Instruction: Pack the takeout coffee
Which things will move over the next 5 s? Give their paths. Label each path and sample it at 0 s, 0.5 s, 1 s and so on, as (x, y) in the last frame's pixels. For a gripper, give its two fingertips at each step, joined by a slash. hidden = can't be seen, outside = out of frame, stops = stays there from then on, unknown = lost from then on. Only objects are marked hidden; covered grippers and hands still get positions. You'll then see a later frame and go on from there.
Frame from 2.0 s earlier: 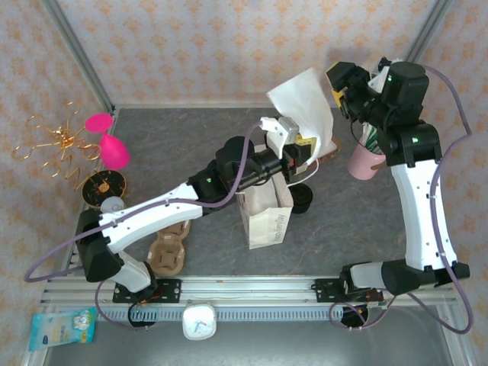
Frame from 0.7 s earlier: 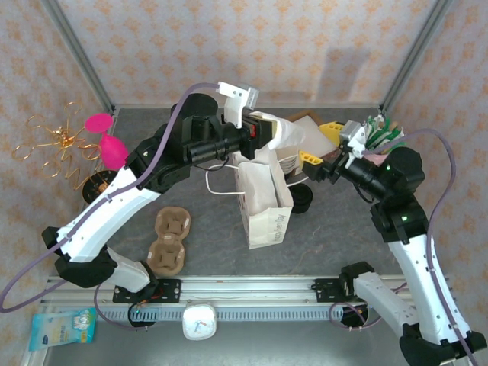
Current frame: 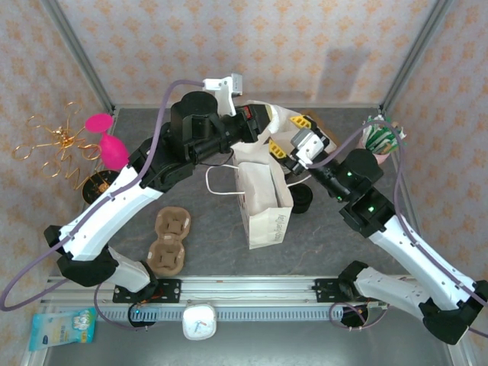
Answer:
white paper napkin: (271, 124) (270, 122) (262, 111) (260, 119) (259, 126) (257, 129) (253, 125) (248, 119) (251, 119) (255, 125) (258, 131)
robot's left gripper: (269, 109)/(269, 109) (269, 110)/(269, 110) (234, 103)/(255, 103) (198, 135)/(225, 145) (222, 128)/(246, 141) (236, 128)/(248, 136) (244, 124)/(245, 125) (244, 116)/(244, 116) (247, 110)/(247, 110) (245, 111)/(246, 112) (247, 127)/(247, 127)
robot's right gripper: (272, 139)/(289, 120) (280, 121)/(280, 121) (280, 104)/(280, 104) (280, 103)/(280, 103) (280, 111)/(280, 111) (280, 106)/(280, 106) (274, 110)/(274, 110) (259, 131)/(265, 124) (253, 155)/(261, 137) (275, 144)/(288, 119) (270, 134)/(282, 102)

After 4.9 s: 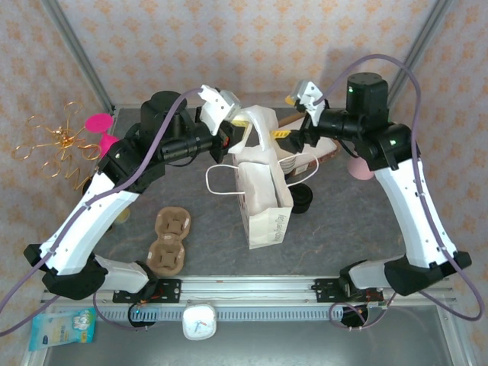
white paper napkin: (258, 130) (258, 136) (258, 142) (258, 148) (260, 151) (262, 154) (260, 174) (259, 177) (258, 180) (259, 183) (261, 186)
robot's left gripper: (246, 123)/(247, 124) (252, 131)/(252, 132) (252, 132)/(252, 132) (251, 130)/(253, 133) (178, 109)/(207, 121) (188, 131)/(214, 131) (192, 133)/(217, 132) (195, 134)/(220, 133) (196, 133)/(222, 133) stops
robot's right gripper: (273, 132)/(286, 102) (252, 150)/(255, 115) (259, 154)/(260, 137) (259, 142)/(259, 142) (267, 130)/(267, 130) (261, 148)/(261, 148) (257, 168)/(257, 168) (252, 163)/(268, 162) (263, 172)/(265, 172) (256, 168)/(266, 167) (259, 173)/(263, 172)

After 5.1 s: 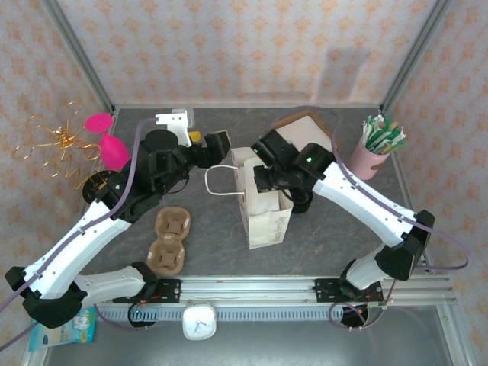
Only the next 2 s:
robot's left gripper: (199, 133)/(224, 133) (196, 133)/(221, 132) (130, 176)/(157, 160) (128, 190)/(154, 180) (135, 176)/(162, 170)
robot's right gripper: (262, 180)/(264, 180) (254, 157)/(270, 156) (353, 144)/(382, 160) (344, 183)/(370, 194) (331, 172)/(356, 178)

